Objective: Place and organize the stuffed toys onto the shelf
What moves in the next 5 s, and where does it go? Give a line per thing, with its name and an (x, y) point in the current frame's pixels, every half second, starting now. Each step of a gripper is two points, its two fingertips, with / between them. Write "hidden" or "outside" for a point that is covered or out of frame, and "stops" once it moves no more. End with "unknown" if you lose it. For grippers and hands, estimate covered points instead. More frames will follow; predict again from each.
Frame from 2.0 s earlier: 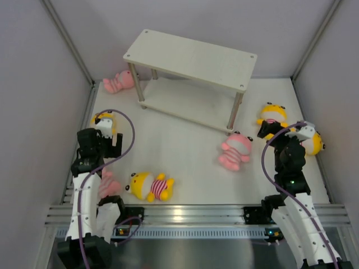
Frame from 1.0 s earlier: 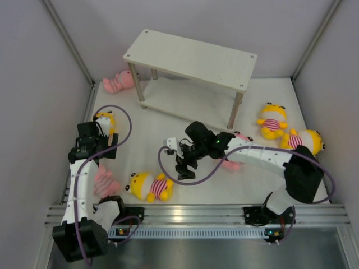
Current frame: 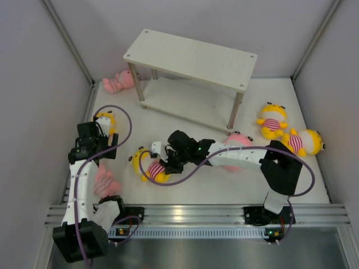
yellow striped plush toy: (149, 165) (169, 87) (231, 44) (234, 49) (235, 51) stops
yellow striped plush toy: (273, 120) (273, 120) (273, 120) (273, 120) (273, 120) (273, 120) (273, 120) (272, 119) (305, 69) (236, 36) (203, 28)
robot's right gripper: (165, 172)/(166, 171) (181, 106)/(182, 105) (230, 68)/(231, 68) (226, 74)/(237, 72) (237, 73)/(259, 69) (290, 103)/(304, 113) (276, 114)/(288, 123) (275, 121)/(275, 121) (307, 77)/(307, 77) (250, 25)/(250, 26) (202, 35)/(202, 35)

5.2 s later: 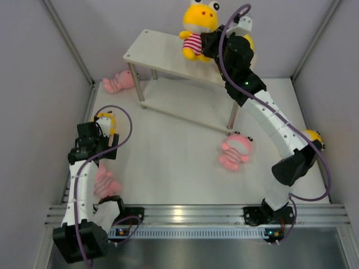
yellow striped plush toy: (199, 30) (195, 45) (194, 49) (194, 49) (192, 49) (195, 48) (198, 48) stops
yellow striped plush toy: (303, 142) (303, 142) (303, 142) (303, 142) (303, 142) (303, 142) (303, 142) (303, 142) (303, 142) (303, 142) (304, 133)
robot's left gripper: (91, 149)/(112, 152) (91, 149)/(112, 152) (91, 149)/(112, 152) (91, 149)/(112, 152) (91, 149)/(112, 152) (91, 149)/(112, 152) (91, 149)/(112, 152) (91, 149)/(112, 152) (92, 149)/(113, 152) (95, 144)/(115, 149) (112, 141)/(130, 150)
robot's right gripper: (202, 35)/(202, 35) (200, 44)/(203, 45) (194, 43)/(206, 46) (187, 56)/(207, 45) (188, 62)/(194, 59) (195, 60)/(197, 59) (200, 59)/(201, 58) (204, 54)/(222, 44) (291, 76)/(312, 84) (315, 133)/(324, 148) (314, 138)/(314, 139)

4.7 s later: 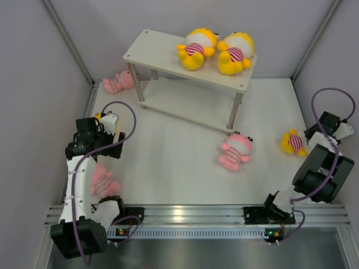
yellow striped plush toy: (303, 142) (304, 125) (293, 69) (182, 70) (154, 79) (150, 77) (151, 70) (157, 45) (163, 41) (164, 40) (168, 40)
robot's left gripper: (102, 145)/(121, 151) (126, 138)/(141, 150) (129, 112)/(144, 129) (134, 107)/(149, 125) (130, 98)/(147, 115) (133, 87)/(150, 104) (141, 89)/(141, 89) (143, 58)/(143, 58) (146, 50)/(146, 50) (153, 44)/(153, 44) (159, 51)/(159, 51)
robot's right gripper: (312, 137)/(318, 147) (317, 124)/(317, 124) (314, 63)/(315, 64) (191, 53)/(192, 53) (158, 63)/(159, 63) (154, 65)/(155, 65) (154, 61)/(155, 61) (162, 33)/(164, 33) (161, 39)/(177, 36) (191, 40)/(211, 35) (202, 43)/(221, 38)

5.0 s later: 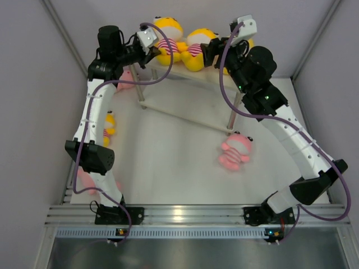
yellow striped plush toy: (199, 49) (202, 49) (204, 48) (202, 48) (202, 48) (202, 48) (202, 48) (203, 49) (204, 51) (202, 55) (201, 56)
yellow striped plush toy: (168, 40) (173, 44) (176, 42) (167, 40) (165, 40) (165, 40) (164, 39) (166, 39) (169, 39) (170, 41) (169, 44)
robot's left gripper: (161, 51)/(161, 51) (165, 51)/(165, 51) (165, 48)/(167, 50) (146, 39)/(161, 57) (128, 49)/(147, 62) (103, 103)/(124, 111) (100, 121)/(120, 127) (101, 120)/(120, 128) (101, 122)/(120, 129) (98, 125)/(117, 131) (98, 126)/(116, 132)
robot's right gripper: (202, 44)/(221, 38) (200, 48)/(219, 42) (198, 54)/(217, 48) (198, 60)/(216, 52) (196, 53)/(214, 45) (170, 37)/(182, 30) (171, 42)/(180, 37) (171, 45)/(175, 43) (176, 44)/(178, 43) (174, 42)/(176, 42) (165, 46)/(182, 39)

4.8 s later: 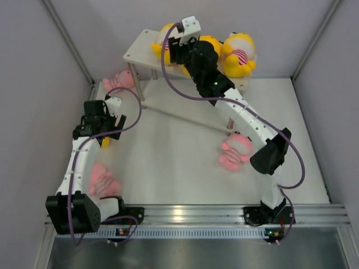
yellow striped plush toy: (103, 128) (103, 128) (105, 128) (106, 128) (106, 128) (112, 113) (107, 84) (121, 58) (126, 38) (133, 33) (146, 34)
robot's left gripper: (98, 125)/(117, 131) (95, 130)/(112, 135) (88, 129)/(105, 131) (86, 141)/(102, 141) (98, 143)/(99, 143) (102, 127)/(102, 127) (96, 105)/(96, 105) (112, 81)/(113, 81) (110, 55)/(110, 55) (123, 51)/(123, 51) (138, 51)/(138, 51)
robot's right gripper: (169, 44)/(181, 40) (164, 42)/(185, 31) (172, 46)/(193, 32) (178, 54)/(198, 38) (181, 61)/(201, 45) (187, 64)/(207, 48) (188, 68)/(209, 52) (192, 67)/(214, 51) stops

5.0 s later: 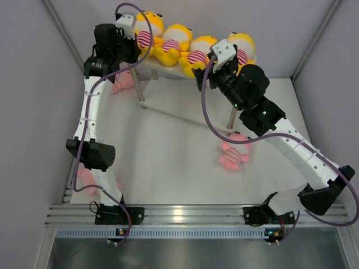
pink striped plush toy: (236, 151) (236, 151) (236, 151) (236, 151) (236, 151) (236, 151) (236, 151) (234, 152) (208, 150) (170, 113) (166, 93)
robot's left gripper: (139, 51)/(139, 51) (141, 51)/(142, 51) (135, 49)/(147, 52) (133, 56)/(147, 61) (118, 79)/(137, 88) (114, 133)/(131, 142) (108, 146)/(125, 153) (109, 146)/(126, 153) (109, 145)/(126, 153) (102, 146)/(120, 152) (102, 146)/(120, 152)
robot's right gripper: (192, 68)/(214, 53) (196, 71)/(215, 58) (200, 64)/(220, 52) (199, 66)/(220, 53) (221, 102)/(243, 93) (229, 155)/(247, 152) (227, 160)/(239, 161) (235, 166)/(236, 166) (210, 167)/(211, 167) (166, 135)/(167, 135) (164, 103)/(164, 103)

